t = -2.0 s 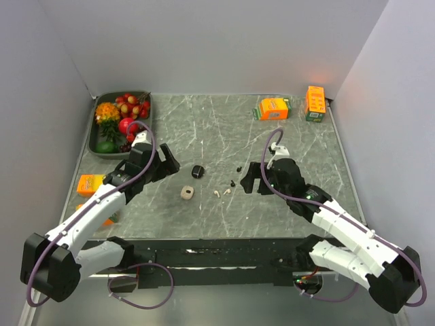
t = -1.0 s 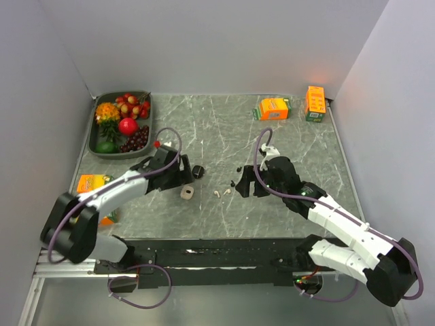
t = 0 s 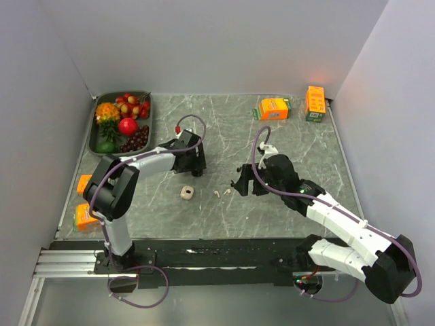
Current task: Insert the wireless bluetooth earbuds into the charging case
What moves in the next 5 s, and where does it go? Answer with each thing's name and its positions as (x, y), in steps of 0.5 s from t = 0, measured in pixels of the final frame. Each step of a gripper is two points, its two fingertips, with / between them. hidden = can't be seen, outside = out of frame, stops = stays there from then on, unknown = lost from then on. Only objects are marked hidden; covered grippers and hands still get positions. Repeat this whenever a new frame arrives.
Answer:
robot's left gripper: (185, 170)/(203, 168) (191, 171)/(201, 170) (199, 175)/(208, 169) (196, 180)/(208, 168) (181, 174)/(203, 171) (193, 165)/(212, 174) (191, 169)/(208, 182) (194, 166)/(208, 179) (197, 170)/(209, 183) stops

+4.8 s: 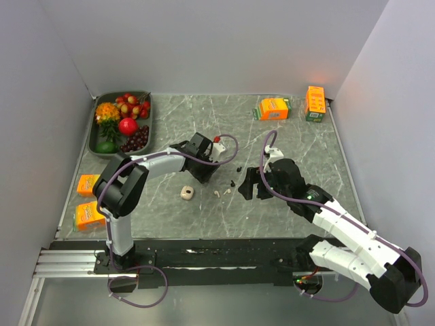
black charging case: hidden hidden (207, 176) (209, 179) (211, 183) (212, 187) stops
robot's left gripper: (199, 172)/(207, 180) (195, 172)/(204, 180) (197, 169)/(207, 177) (207, 177)/(216, 188) (208, 180)/(217, 192) (209, 183)/(218, 196) stops
robot's right gripper: (239, 189)/(256, 186) (240, 186)/(257, 183) (236, 176)/(253, 173) (216, 183)/(230, 175) (215, 186)/(228, 179) (210, 183)/(222, 177) (210, 184)/(221, 179) (211, 184)/(222, 178) (214, 182)/(226, 177) (209, 188)/(219, 182) (208, 188)/(219, 182)

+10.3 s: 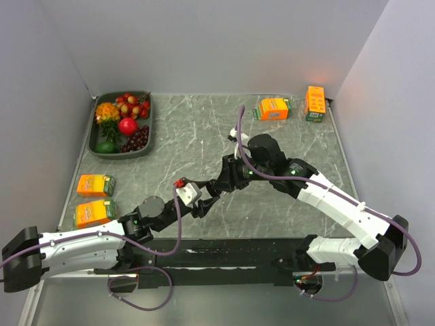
robot's right gripper: (214, 186)/(221, 183) (215, 185)/(217, 184) (216, 183)/(218, 182) (217, 183)/(219, 183) (217, 182)/(218, 181) (217, 179)/(217, 179) (216, 177)/(215, 178) (216, 177)/(215, 178) (217, 177)/(216, 180) (218, 169)/(220, 170) (214, 175)/(220, 173)

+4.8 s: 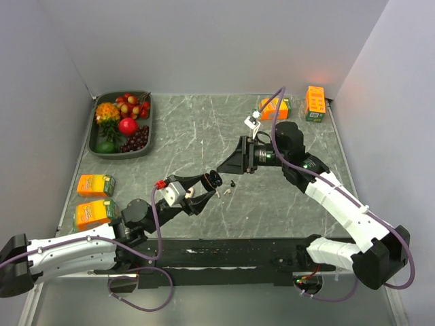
black charging case: (211, 180) (214, 182) (216, 183) (224, 187) (228, 193) (226, 198) (223, 205) (219, 211) (218, 211) (218, 210) (218, 203)
robot's left gripper: (205, 176)/(215, 189) (208, 178)/(218, 191) (209, 179)/(219, 192) (201, 176)/(217, 198) (207, 186)/(219, 209) (214, 190)/(224, 214) (214, 195)/(221, 219) (217, 199)/(221, 218) (219, 206)/(221, 222) (221, 209)/(222, 219) (221, 203)/(224, 224)
robot's right gripper: (217, 169)/(222, 169) (216, 177)/(219, 176) (218, 178)/(220, 178) (226, 172)/(227, 171) (229, 183)/(230, 180) (227, 190)/(228, 188) (222, 196)/(223, 193) (218, 203)/(218, 200) (217, 201)/(217, 199) (216, 201)/(217, 198) (217, 195)/(217, 192)

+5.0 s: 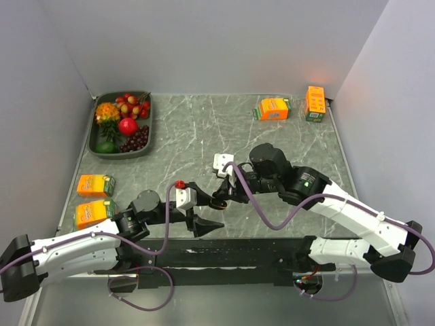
black charging case: (218, 203) (216, 205) (217, 206) (215, 204) (212, 202) stops
robot's left gripper: (221, 203)/(224, 224) (222, 202)/(225, 219) (223, 206)/(224, 214) (221, 202)/(223, 210) (217, 198)/(219, 206) (218, 200)/(220, 207) (217, 201)/(219, 208) (217, 202)/(219, 209) (215, 202)/(217, 209) (214, 201)/(216, 208) (215, 206)/(217, 213)
robot's right gripper: (217, 195)/(217, 192) (215, 197)/(215, 195) (214, 199)/(215, 196) (212, 206)/(213, 190) (212, 199)/(215, 183) (210, 201)/(211, 188) (208, 203)/(209, 194) (208, 203)/(208, 197) (206, 202)/(207, 196) (206, 200)/(207, 194) (210, 190)/(212, 182)

